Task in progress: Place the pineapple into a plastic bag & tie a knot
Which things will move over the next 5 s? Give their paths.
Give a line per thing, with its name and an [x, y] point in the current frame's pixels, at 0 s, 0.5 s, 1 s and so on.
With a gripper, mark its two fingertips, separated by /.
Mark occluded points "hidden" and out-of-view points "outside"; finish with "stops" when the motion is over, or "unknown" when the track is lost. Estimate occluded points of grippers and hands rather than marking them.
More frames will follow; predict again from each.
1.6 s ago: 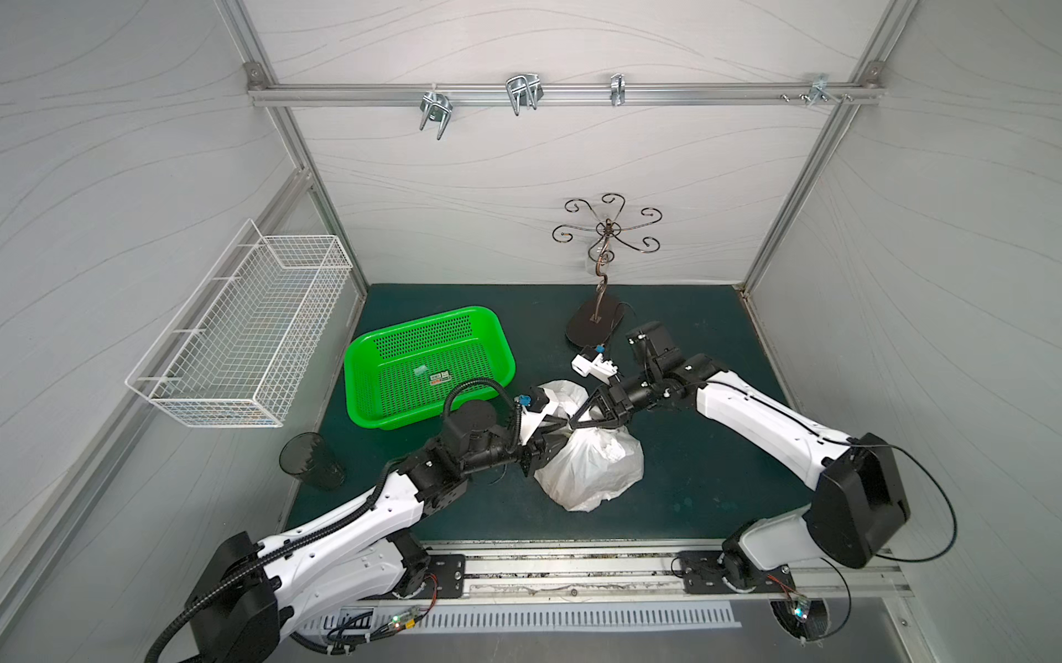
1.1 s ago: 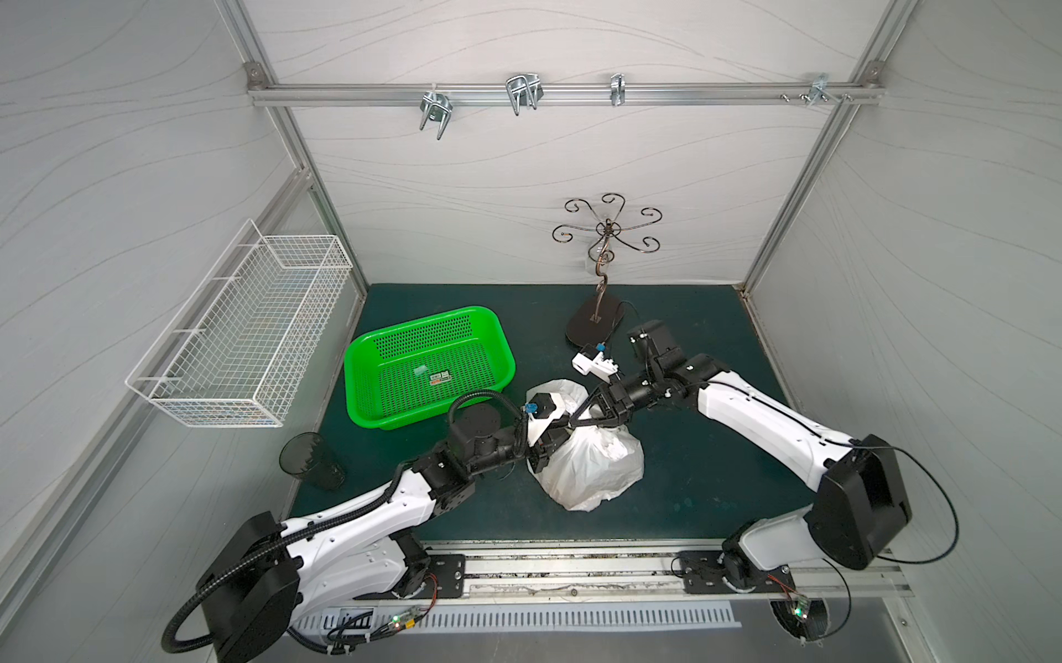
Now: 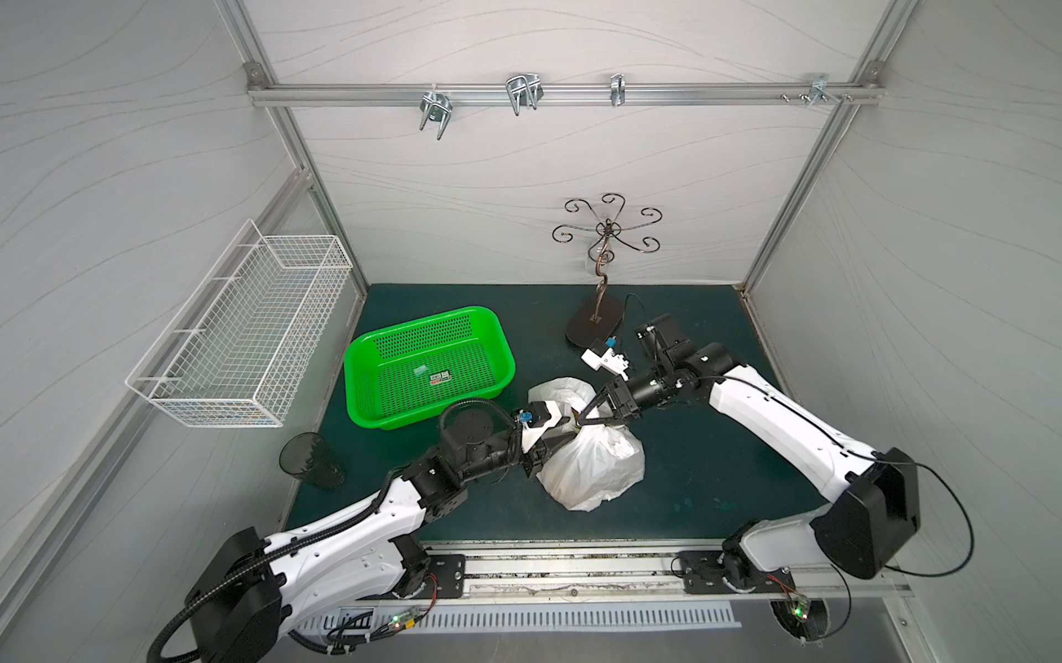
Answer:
robot's left gripper: [570, 420]/[577, 434] [577, 419]/[583, 431] [579, 421]/[584, 432] [580, 423]/[585, 434] [581, 422]/[585, 434] [573, 416]/[579, 428] [571, 415]/[577, 427] [580, 409]/[588, 424] [581, 405]/[581, 406] [577, 401]/[577, 401] [569, 391]/[580, 405]
robot's right gripper: [579, 422]/[580, 423] [578, 425]/[582, 424] [579, 423]/[591, 417] [581, 420]/[599, 408] [580, 420]/[595, 407] [587, 417]/[588, 417] stops

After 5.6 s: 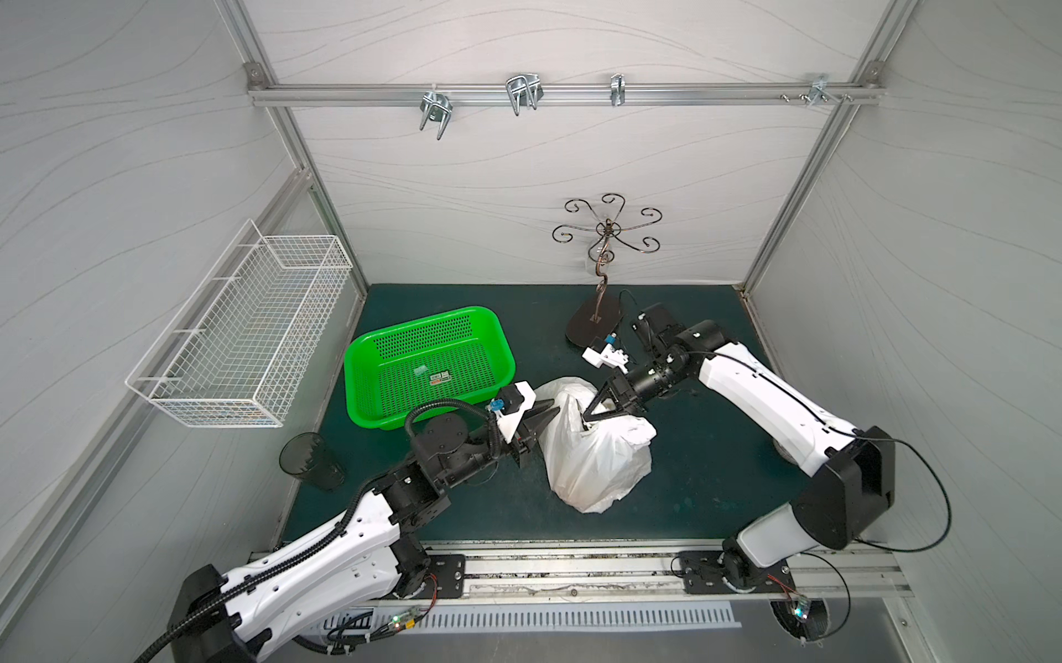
robot's left gripper: [553, 400]/[559, 407] [543, 424]/[548, 432] [578, 416]/[585, 427] [582, 417]/[591, 433] [582, 420]/[582, 420] [567, 420]/[570, 425] [560, 417]/[570, 434] [573, 418]/[578, 427] stops
robot's right gripper: [585, 418]/[585, 419] [584, 418]/[585, 418] [581, 417]/[582, 418] [577, 414]/[578, 415] [577, 413]/[577, 414] [577, 415]/[578, 415] [579, 412]/[580, 413] [579, 414]/[580, 414] [579, 415]/[580, 416] [584, 404]/[593, 411] [625, 421]/[645, 419]

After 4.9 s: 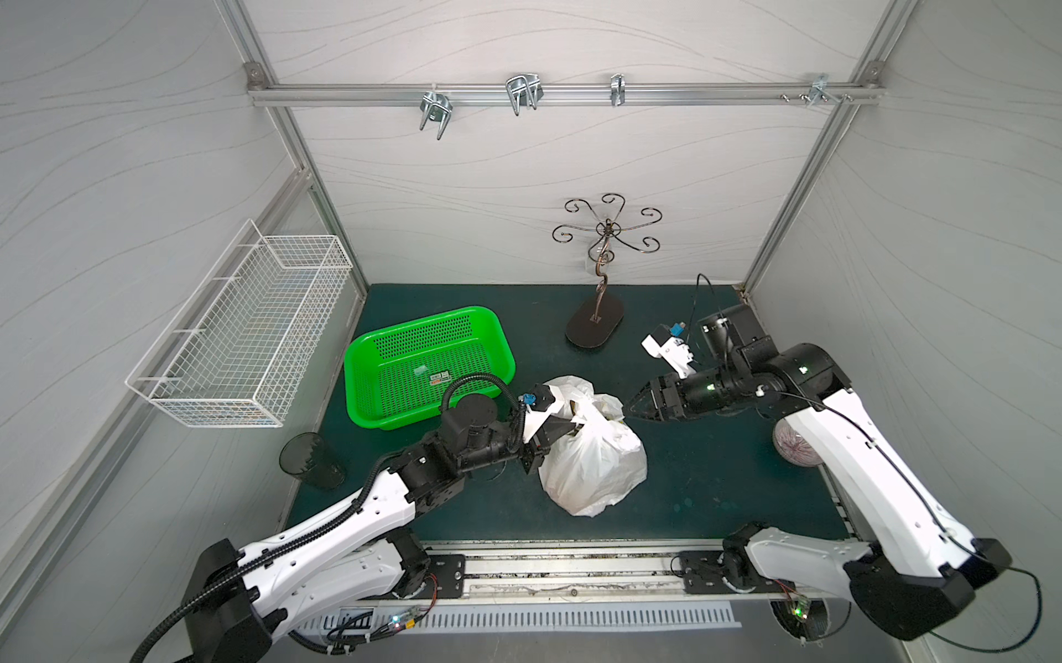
white plastic bag: [591, 448] [591, 448] [589, 448] [589, 448] [589, 447] [589, 446] [605, 435] [621, 424] [622, 424] [621, 422] [629, 417]
robot's left gripper: [574, 424]/[575, 424] [575, 422]/[575, 422] [567, 415]/[567, 415] [551, 413]/[551, 413] [540, 413]/[540, 413] [539, 415]/[539, 415] [556, 378]/[557, 378] [563, 401]/[563, 401] [566, 399]/[566, 399] [556, 391]/[556, 391] [548, 398]/[548, 398]
robot's right gripper: [623, 412]/[643, 411] [618, 445]/[634, 441] [625, 436]/[626, 436] [633, 424]/[634, 424] [645, 425]/[645, 425] [651, 419]/[652, 419] [670, 370]/[670, 370] [677, 377]/[677, 377] [685, 373]/[685, 373] stops

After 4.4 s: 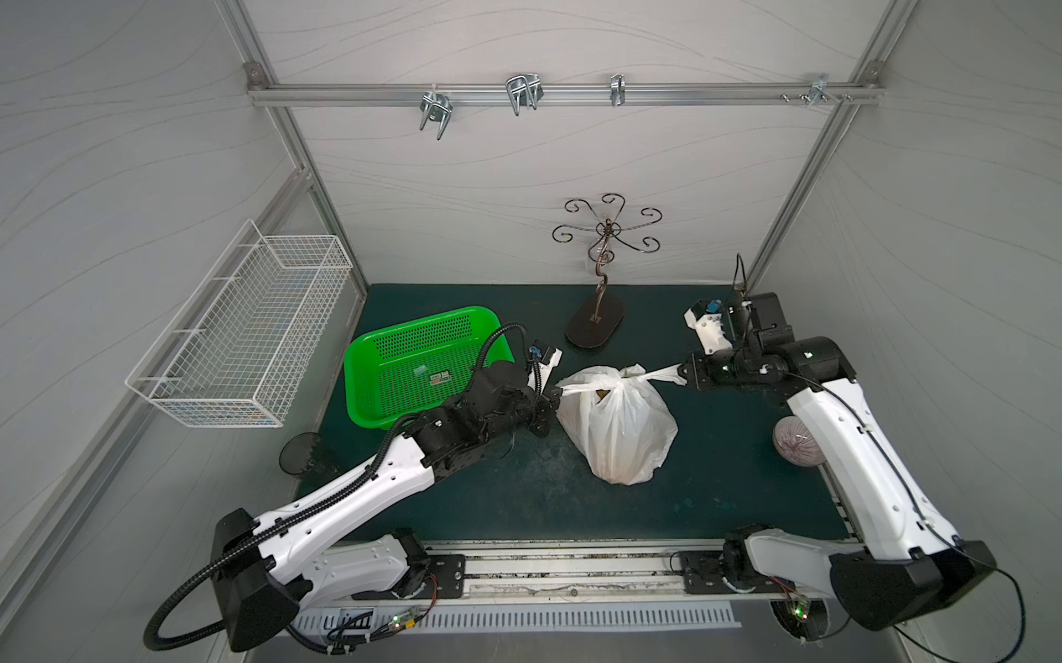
white plastic bag: [619, 423] [627, 418] [636, 413] [640, 411] [640, 411] [639, 411] [630, 398] [628, 392] stops
robot's left gripper: [556, 390]/[556, 390] [550, 405]/[550, 405] [519, 377]/[519, 377] [578, 396]/[604, 418] [609, 392]/[619, 401] [613, 386]/[613, 386] [581, 357]/[581, 357] [569, 379]/[570, 379] [555, 357]/[575, 364] [417, 357]/[461, 351] [405, 389]/[445, 383]
robot's right gripper: [683, 370]/[684, 370] [681, 374]/[682, 373] [720, 337]/[721, 337] [709, 354]/[710, 354] [706, 354]/[707, 354] [707, 355]/[707, 355] [693, 343]/[693, 343] [684, 362]/[684, 362] [690, 329]/[715, 334] [733, 352]/[767, 364] [687, 376]/[715, 382]

